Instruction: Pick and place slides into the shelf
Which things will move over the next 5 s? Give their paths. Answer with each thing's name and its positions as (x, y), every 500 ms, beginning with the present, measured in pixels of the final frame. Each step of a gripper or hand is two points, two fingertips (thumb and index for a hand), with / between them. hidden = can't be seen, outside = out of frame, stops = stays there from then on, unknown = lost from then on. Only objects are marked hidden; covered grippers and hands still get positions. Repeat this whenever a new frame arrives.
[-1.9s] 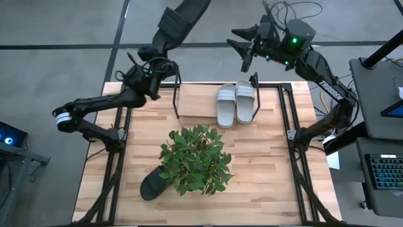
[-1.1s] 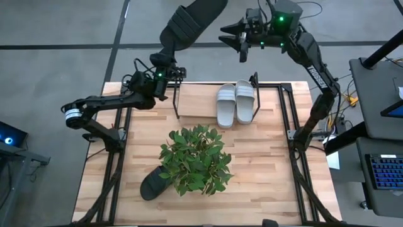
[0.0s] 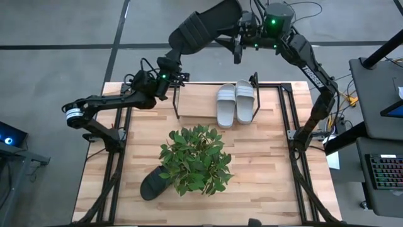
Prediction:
black slide sandal: (206, 25) (200, 21) (199, 20) (200, 19) (199, 18) (191, 11) (198, 15) (201, 20) (200, 20) (206, 19) (212, 17)
robot's left gripper: (182, 45)/(182, 45) (178, 41)/(178, 42) (177, 40)/(177, 40) (177, 40)/(178, 40) (173, 37)/(173, 37) (168, 35)/(169, 35) (172, 37)/(173, 37) (175, 38)/(175, 38) (173, 37)/(174, 38) (173, 37)/(174, 39) (152, 30)/(158, 35)
robot's right gripper: (213, 43)/(214, 36) (217, 48)/(218, 40) (240, 28)/(245, 20) (237, 21)/(242, 13) (235, 12)/(240, 6) (224, 13)/(227, 5) (222, 10)/(225, 2) (216, 9)/(218, 4) (218, 6)/(218, 4) (219, 4)/(220, 2) outside

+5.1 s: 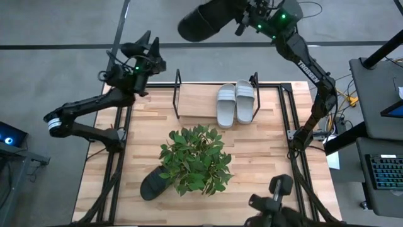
black slide sandal: (213, 17) (219, 33) (217, 52) (216, 63) (215, 74) (211, 82) (207, 90) (206, 94) (206, 96) stops
human hand: outside outside (258, 200)/(264, 191) (251, 203)/(257, 194) (244, 206)/(249, 197) (238, 212)/(244, 203) (232, 217)/(238, 209) stops
robot's left gripper: (149, 32)/(156, 37) (152, 49)/(160, 58) (156, 56)/(163, 64) stops
robot's right gripper: (228, 0)/outside (228, 19)/(228, 18) (220, 36)/(220, 36) (219, 47)/(220, 47) (215, 59)/(215, 59) (208, 68)/(209, 68) (206, 76)/(207, 76) (206, 82)/(206, 82) (206, 83)/(207, 83) (207, 81)/(209, 80) (210, 80)/(214, 78)

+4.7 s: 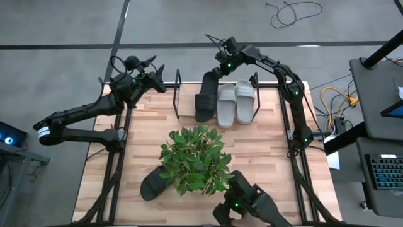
human hand: (231, 221)/(239, 212) (232, 220)/(239, 211) (234, 219)/(241, 211) (247, 221)/(253, 214) outside outside outside outside outside outside outside
robot's left gripper: (155, 57)/(162, 64) (155, 57)/(162, 64) (155, 56)/(162, 64) (155, 57)/(162, 64) (169, 71)/(173, 81) (170, 75)/(175, 84) (171, 75)/(175, 85) (173, 79)/(176, 89) (170, 94)/(173, 103) (166, 107)/(168, 117) (160, 130)/(161, 140)
robot's right gripper: (210, 79)/(214, 77) (210, 79)/(214, 76) (211, 77)/(216, 74) (218, 75)/(220, 71) (234, 57)/(235, 52) (246, 80)/(247, 73) (241, 97)/(242, 91) (256, 119)/(256, 111) (251, 121)/(251, 114) (249, 116)/(250, 110) (249, 116)/(250, 110)

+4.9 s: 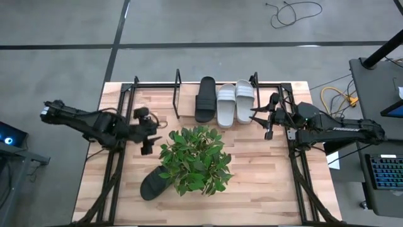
black slide sandal: (164, 177) (164, 177) (164, 177) (164, 177) (164, 177) (164, 176) (163, 175) (162, 174) (161, 170) (170, 148) (173, 122)
robot's left gripper: (160, 125)/(162, 135) (152, 149)/(152, 159) (155, 169)/(155, 179) (149, 181)/(149, 190) (152, 181)/(152, 189) (152, 177)/(152, 184) (153, 178)/(153, 179) (150, 176)/(150, 176) (150, 170)/(150, 170) (154, 151)/(154, 151) (155, 123)/(155, 123)

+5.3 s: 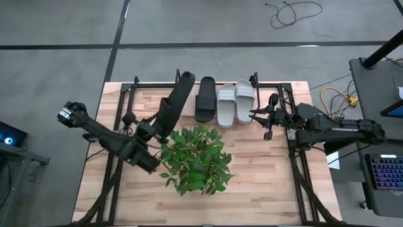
black slide sandal: (174, 106) (181, 95) (182, 96) (185, 98) (187, 100) (191, 99) (194, 96) (197, 93) (195, 89) (193, 88) (189, 89)
robot's left gripper: (159, 113)/(159, 113) (167, 103)/(167, 103) (167, 104)/(167, 104) (170, 106)/(170, 106) (176, 110)/(176, 110) (178, 105)/(178, 105) (183, 101)/(183, 101) (187, 100)/(187, 100) (187, 97)/(187, 97) (185, 93)/(185, 93) (180, 94)/(180, 94)

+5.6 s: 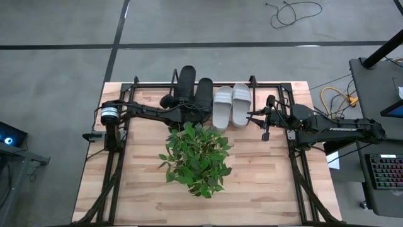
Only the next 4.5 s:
robot's left gripper: (177, 97)/(177, 97) (176, 95)/(176, 95) (174, 95)/(174, 95) (174, 101)/(174, 101) (175, 101)/(177, 103) (175, 98)/(178, 106) (176, 104)/(178, 112) (172, 101)/(174, 111) (176, 115)/(175, 118) (158, 121)/(158, 121)

